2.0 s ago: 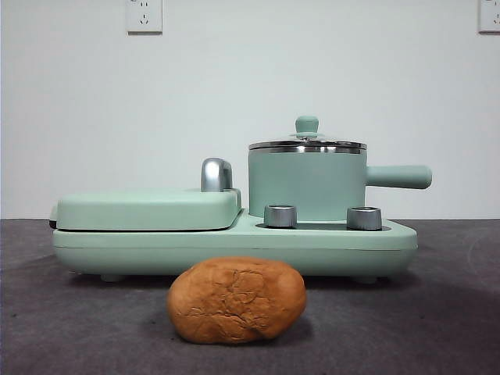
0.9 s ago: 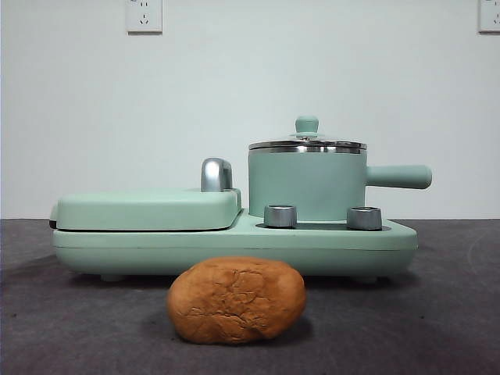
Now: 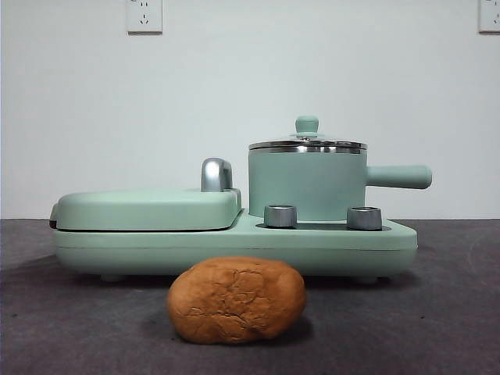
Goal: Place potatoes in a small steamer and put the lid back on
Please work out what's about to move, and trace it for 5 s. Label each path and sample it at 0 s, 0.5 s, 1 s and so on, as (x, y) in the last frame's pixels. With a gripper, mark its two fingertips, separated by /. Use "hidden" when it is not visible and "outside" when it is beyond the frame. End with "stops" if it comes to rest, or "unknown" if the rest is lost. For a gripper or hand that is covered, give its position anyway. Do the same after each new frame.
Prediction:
glass lid with green knob: (308, 138) (308, 138) (308, 138) (308, 138) (308, 138) (308, 138) (308, 138) (308, 138) (308, 138) (307, 135) (297, 95)
left gripper: outside outside outside (195, 38)/(220, 28) (264, 77)/(290, 67) (298, 113)/(324, 106) (299, 122)/(326, 117) (298, 132)/(326, 129) (309, 130)/(321, 129) (307, 126)/(319, 124) (296, 82)/(310, 78)

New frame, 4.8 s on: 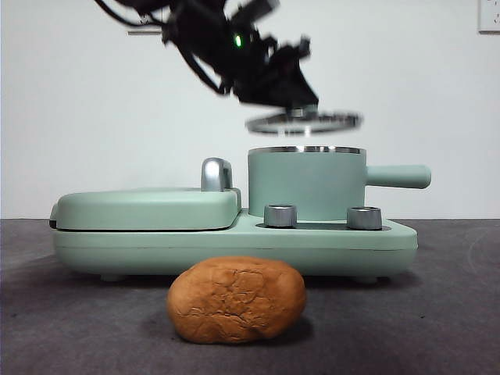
brown potato: (237, 300) (237, 300) (237, 300) (237, 300) (237, 300) (237, 300) (237, 300) (239, 295) (279, 217) (318, 133) (342, 68)
glass lid with green knob: (304, 119) (283, 55) (215, 26) (122, 18) (51, 15) (34, 15) stops
left gripper: (304, 106)/(317, 103) (282, 41)/(296, 35) (213, 11)/(229, 9) (117, 0)/(137, 0) outside outside outside outside outside outside outside
right gripper: outside outside outside (486, 0)/(498, 3) (435, 38)/(450, 48) (322, 108)/(341, 120) (242, 216)/(253, 218) (232, 286)/(257, 278) (272, 208)/(305, 204) (310, 123)/(350, 125) (331, 58)/(370, 63)

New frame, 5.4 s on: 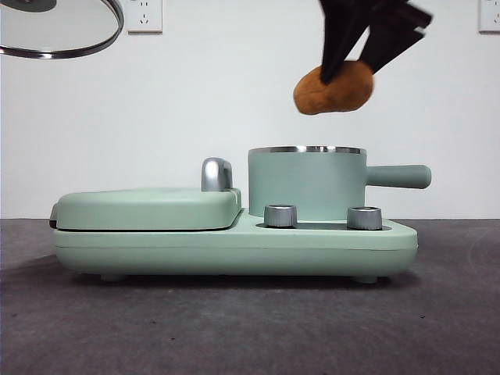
brown potato: (334, 87) (303, 132) (304, 162) hidden hidden hidden hidden hidden hidden hidden hidden
glass lid with green knob: (34, 17) (34, 25) (35, 28) (35, 28) (35, 28) (36, 28) (50, 22) (96, 16) (178, 31) (244, 68) (288, 98)
left gripper: outside outside outside outside outside outside outside outside outside (242, 51)/(258, 46) (287, 85)/(301, 81)
right gripper: (325, 80)/(354, 80) (296, 127)/(322, 127) (293, 159)/(314, 158) (289, 151)/(318, 152) (320, 80)/(355, 85) (387, 22)/(427, 31) outside outside outside outside outside

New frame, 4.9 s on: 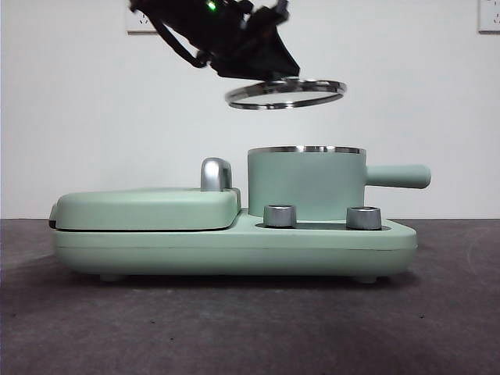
glass lid with green knob: (286, 91) (297, 124) (300, 128) (305, 134) (307, 137) stops
left gripper: (284, 78)/(298, 73) (297, 113)/(310, 109) (300, 117)/(313, 113) (304, 123)/(317, 120) (307, 129)/(320, 127) stops

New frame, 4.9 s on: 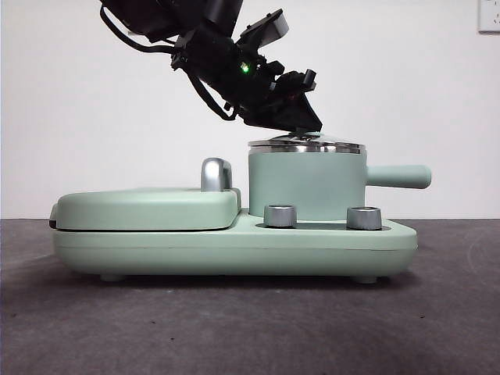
left gripper: (308, 130)/(321, 129) (294, 127)/(327, 119) (260, 77)/(289, 58) (196, 62)/(225, 40) (96, 70)/(128, 42) (15, 71)/(45, 34) (0, 48)/(12, 10) outside outside outside outside

